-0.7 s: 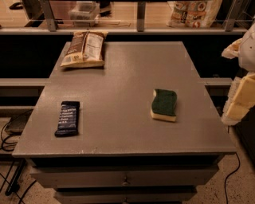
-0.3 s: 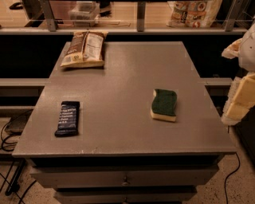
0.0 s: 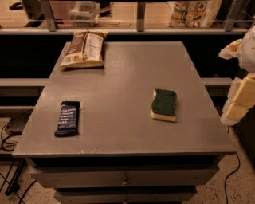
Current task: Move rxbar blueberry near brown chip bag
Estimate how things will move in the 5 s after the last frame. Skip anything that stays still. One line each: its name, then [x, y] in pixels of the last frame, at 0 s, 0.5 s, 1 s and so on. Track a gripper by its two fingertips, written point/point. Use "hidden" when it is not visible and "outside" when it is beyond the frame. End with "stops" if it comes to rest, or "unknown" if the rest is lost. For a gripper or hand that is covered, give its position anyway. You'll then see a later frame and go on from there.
robot gripper: [220, 55]/[224, 122] [201, 62]/[206, 126] [184, 65]/[188, 127] [169, 65]/[172, 126] [150, 66]/[152, 126] [135, 72]/[135, 130] [123, 76]/[122, 132] [113, 79]/[112, 134] [101, 82]/[100, 137] [89, 85]/[88, 139] [80, 89]/[79, 140]

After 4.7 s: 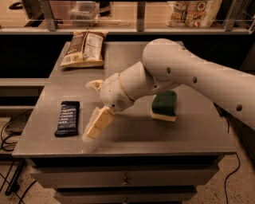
dark blue rxbar: [68, 119] [68, 119] [68, 119] [67, 120] [67, 120] [67, 121] [79, 108] [97, 88] [114, 75] [120, 70] [118, 67]
robot gripper: [86, 86]/[85, 139] [77, 91]/[76, 140] [67, 97]/[67, 141] [61, 101]/[60, 141] [60, 104]/[59, 136] [59, 106]/[58, 131] [71, 94]/[71, 118] [90, 75]/[89, 97] [108, 63]/[106, 82] [117, 58]/[112, 76] [117, 56]/[109, 71]

